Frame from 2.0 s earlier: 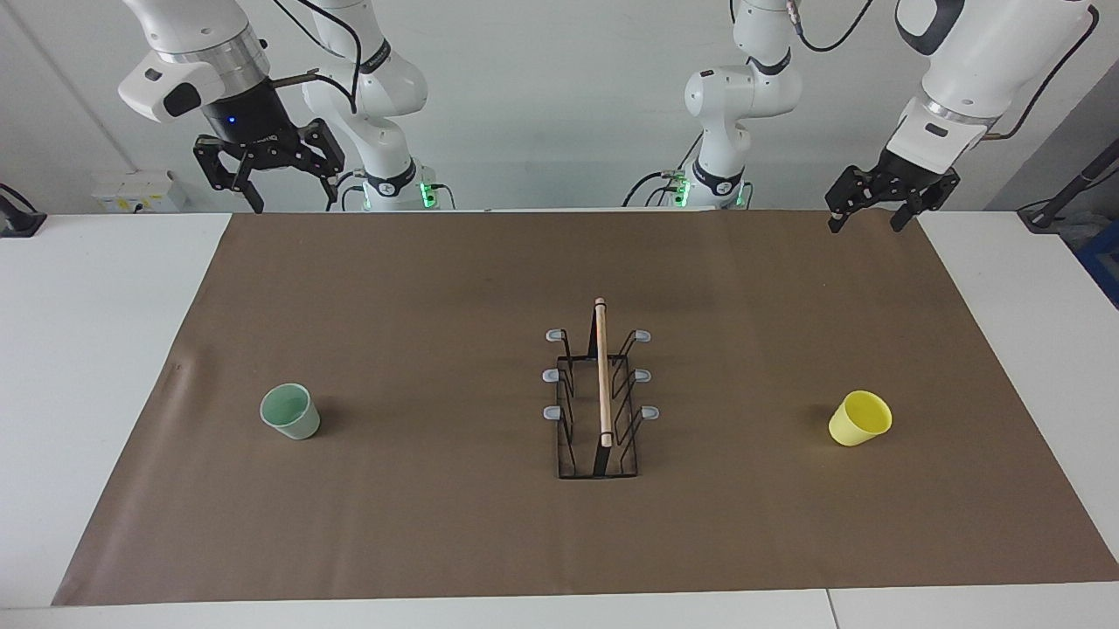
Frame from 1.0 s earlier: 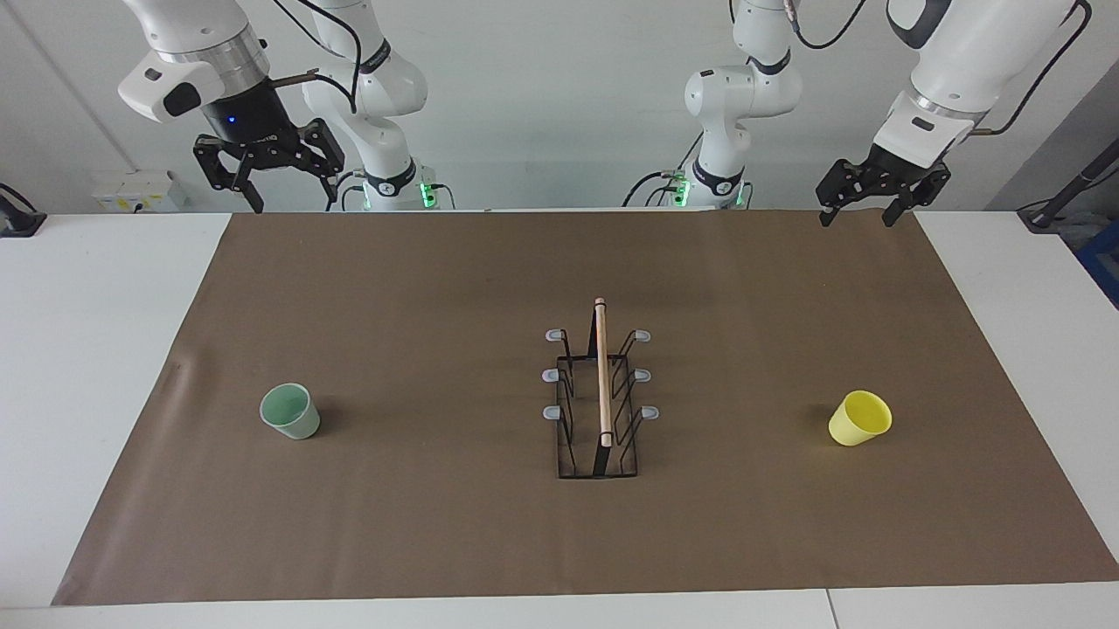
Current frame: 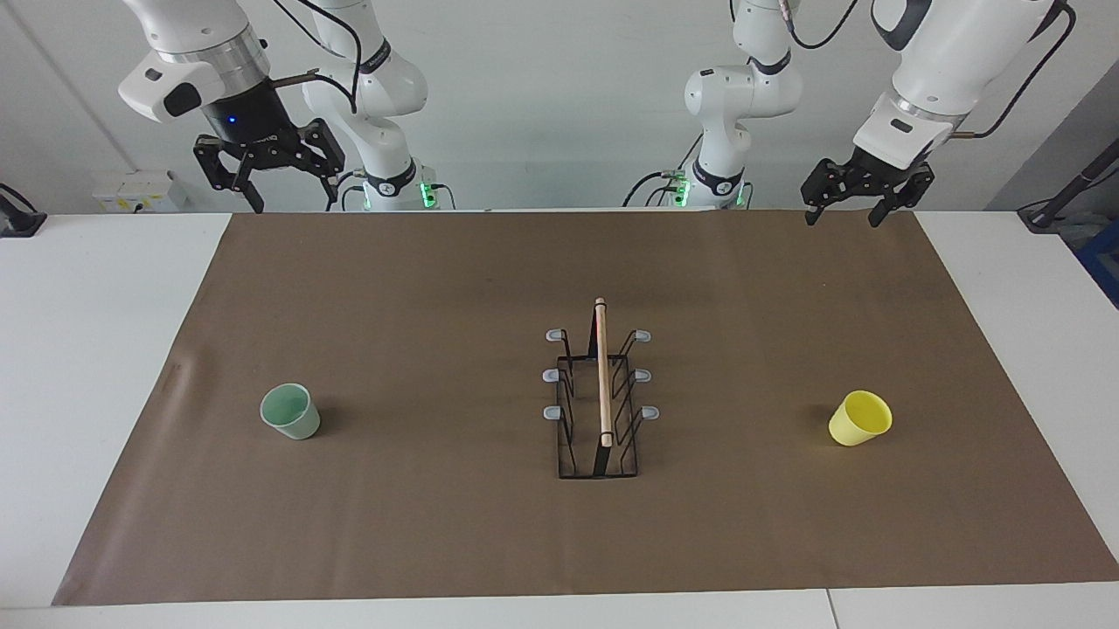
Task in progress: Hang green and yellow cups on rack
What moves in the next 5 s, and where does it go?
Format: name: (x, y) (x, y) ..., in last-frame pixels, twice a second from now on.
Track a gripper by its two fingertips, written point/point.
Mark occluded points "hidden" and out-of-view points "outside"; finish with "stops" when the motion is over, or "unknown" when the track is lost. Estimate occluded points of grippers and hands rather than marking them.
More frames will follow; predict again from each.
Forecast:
robot's left gripper: (813, 220)/(872, 221) (810, 220)/(869, 222) (802, 221)/(861, 223) (793, 219)/(852, 222) (798, 233)/(858, 235) (804, 314)/(862, 314) (854, 347)/(880, 324) (882, 390)/(871, 348) (926, 421)/(891, 375) (922, 426)/(883, 384) (907, 430)/(866, 390)
robot's right gripper: (262, 208)/(331, 198) (254, 202)/(323, 193) (270, 222)/(338, 208) (291, 285)/(356, 271) (308, 344)/(355, 315) (335, 367)/(363, 333) (333, 389)/(336, 347) (365, 409)/(356, 366) (347, 424)/(339, 384) (333, 429)/(323, 391) (315, 432)/(309, 394)

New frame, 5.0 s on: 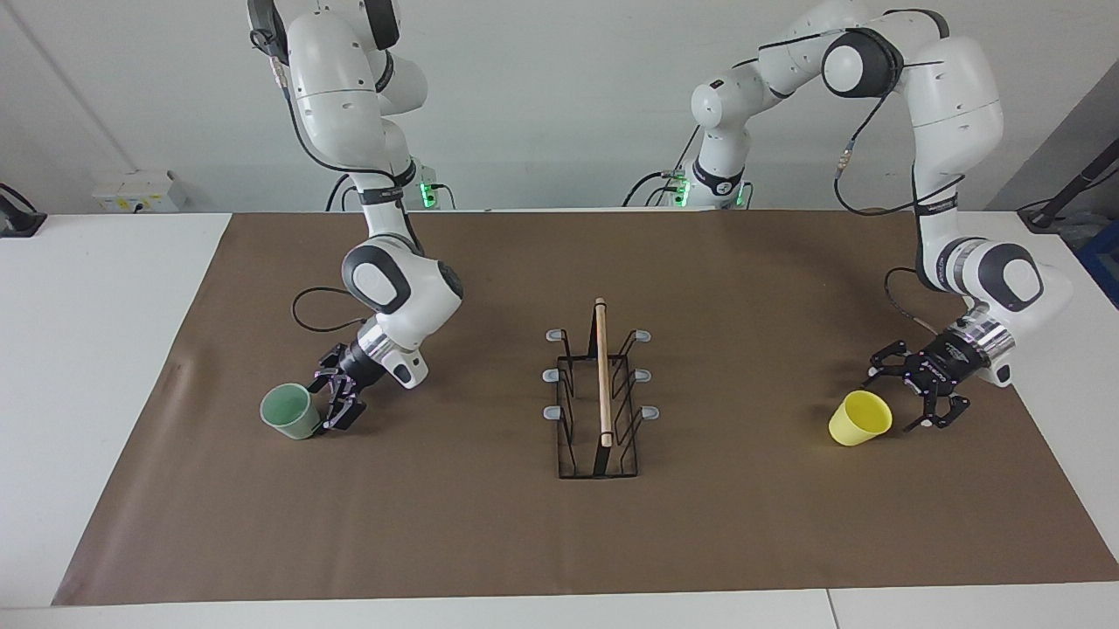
green cup: (290, 411) (290, 411) (283, 411) (292, 408) (298, 404) (363, 381) (427, 361) (461, 342) (466, 335) (460, 328) (478, 325)
yellow cup: (858, 418) (858, 418) (858, 418) (860, 421) (860, 421) (860, 424) (887, 416) (907, 401) (912, 378) (920, 356) (928, 349)
robot's left gripper: (908, 430)/(867, 390) (895, 433)/(853, 395) (894, 438)/(850, 402) (889, 447)/(844, 412) (880, 453)/(835, 417) (869, 453)/(835, 428) (903, 449)/(872, 421) (914, 428)/(897, 399) (916, 399)/(915, 370) (922, 380)/(928, 347) (925, 377)/(936, 344)
robot's right gripper: (317, 432)/(310, 394) (299, 438)/(293, 401) (290, 439)/(285, 413) (299, 440)/(292, 414) (314, 427)/(316, 401) (363, 404)/(378, 379) (423, 387)/(448, 361) (459, 367)/(488, 337) (447, 370)/(477, 334) (458, 361)/(486, 323) (476, 359)/(506, 324)

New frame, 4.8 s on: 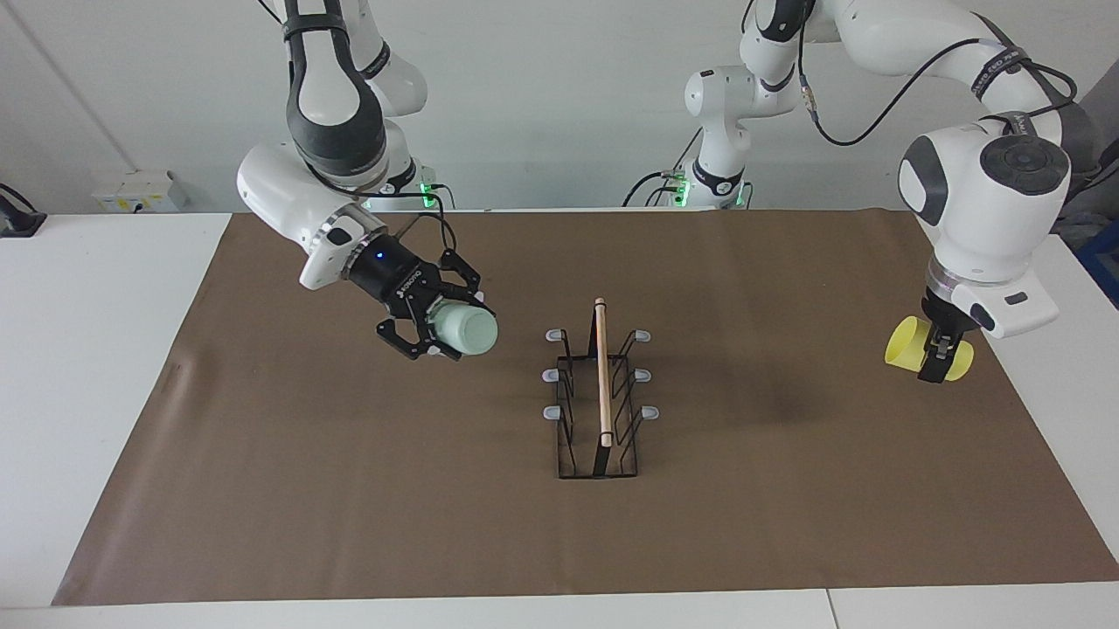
green cup: (463, 327) (507, 322) (538, 326) (567, 320) (566, 324) (563, 327) (561, 335) (560, 344) stops
yellow cup: (927, 349) (931, 347) (935, 346) (925, 344) (923, 345) (921, 346) (920, 346) (914, 347) (910, 346) (861, 338) (819, 330)
robot's left gripper: (929, 378)/(938, 344) (929, 375)/(939, 341) (936, 372)/(947, 337) (926, 371)/(938, 337) (925, 372)/(937, 338) (923, 372)/(934, 338) (921, 373)/(933, 339) (917, 374)/(928, 339) (914, 372)/(926, 338) (866, 365)/(874, 330) (816, 353)/(818, 318)
robot's right gripper: (463, 358)/(493, 321) (513, 351)/(543, 319) (538, 354)/(567, 325) (568, 347)/(595, 317) (566, 350)/(594, 321) (563, 353)/(590, 326) (564, 354)/(589, 327) (559, 363)/(585, 334) (544, 368)/(578, 334) (536, 368)/(571, 335) (504, 367)/(542, 338)

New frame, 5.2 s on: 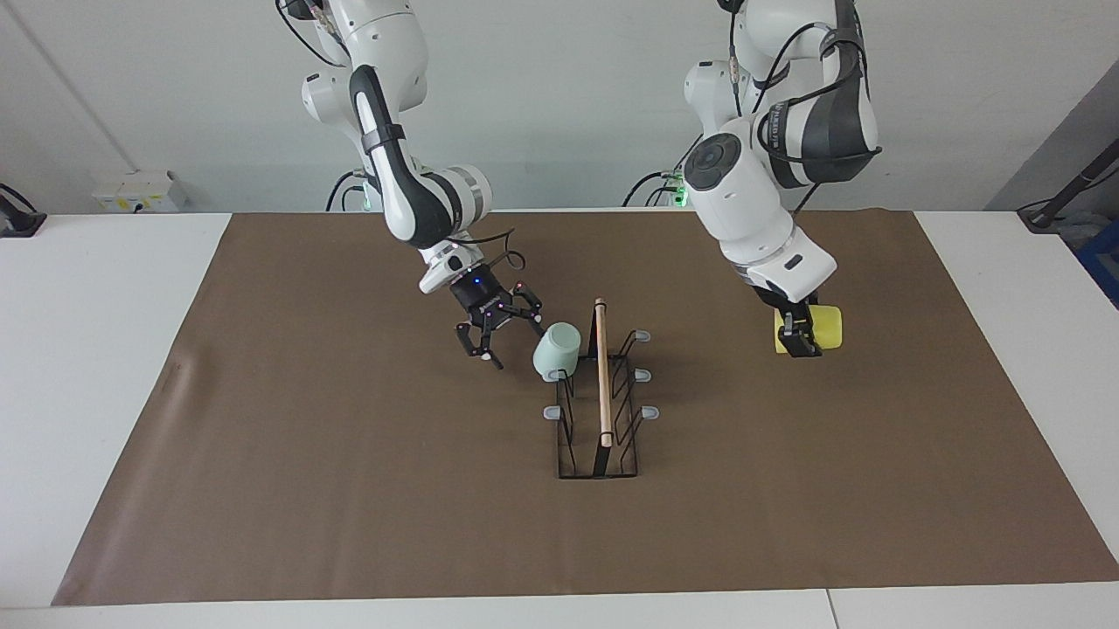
yellow cup: (808, 328) (764, 308) (749, 292) (694, 287) (660, 305) (658, 313) (657, 316) (647, 328) (633, 351) stops
robot's left gripper: (799, 347)/(801, 313) (776, 332)/(776, 299) (745, 313)/(745, 280) (689, 312)/(695, 280) (667, 325)/(676, 294) (667, 335)/(676, 302) (668, 339)/(677, 306) (660, 341)/(670, 309) (651, 346)/(665, 303) (668, 348)/(678, 304) (741, 328)/(743, 281)
robot's right gripper: (477, 378)/(516, 350) (406, 405)/(443, 379) (353, 418)/(379, 392) (308, 414)/(316, 389) (265, 399)/(261, 371) (272, 356)/(283, 314) (312, 326)/(337, 280) (322, 291)/(368, 252) (339, 242)/(394, 214) (315, 244)/(372, 221) (298, 258)/(360, 245)

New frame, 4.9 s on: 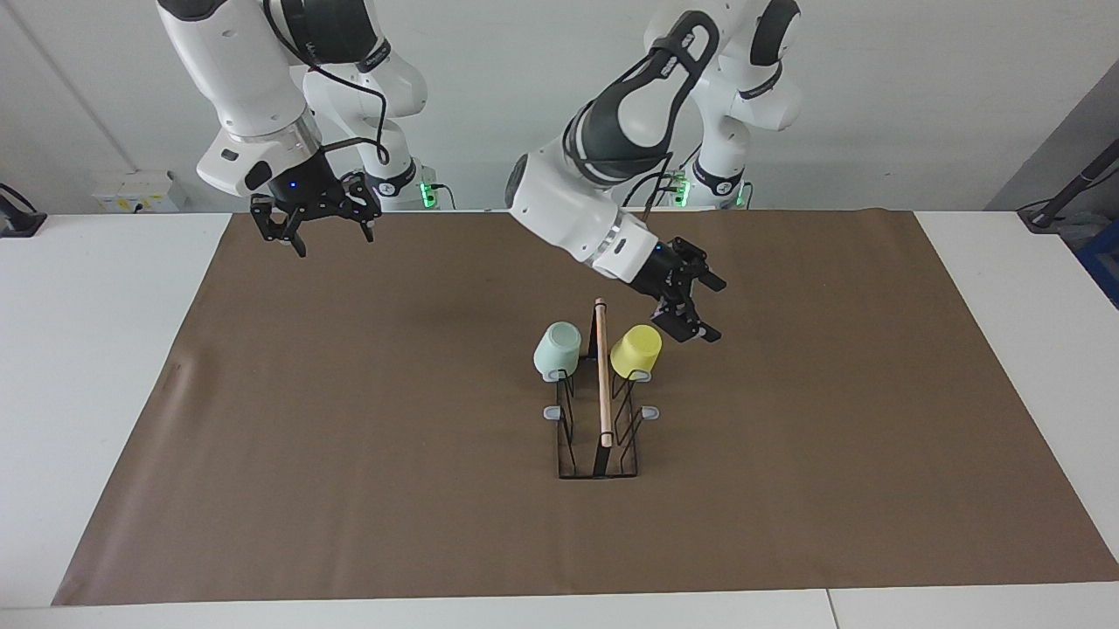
robot's left gripper: (721, 336)/(725, 289) (811, 338)/(811, 289) (855, 374)/(863, 325) (853, 375)/(894, 347) (851, 287)/(910, 282) (838, 220)/(897, 218) (832, 199)/(892, 198) (831, 202)/(891, 201) (837, 204)/(896, 202) stops
robot's right gripper: (305, 252)/(367, 239) (286, 274)/(349, 262) (279, 258)/(343, 246) (267, 263)/(332, 253) (273, 262)/(338, 253) (269, 258)/(334, 255) (257, 258)/(322, 255) (258, 251)/(324, 247) (258, 250)/(324, 247) (248, 249)/(315, 245) (212, 247)/(278, 247)

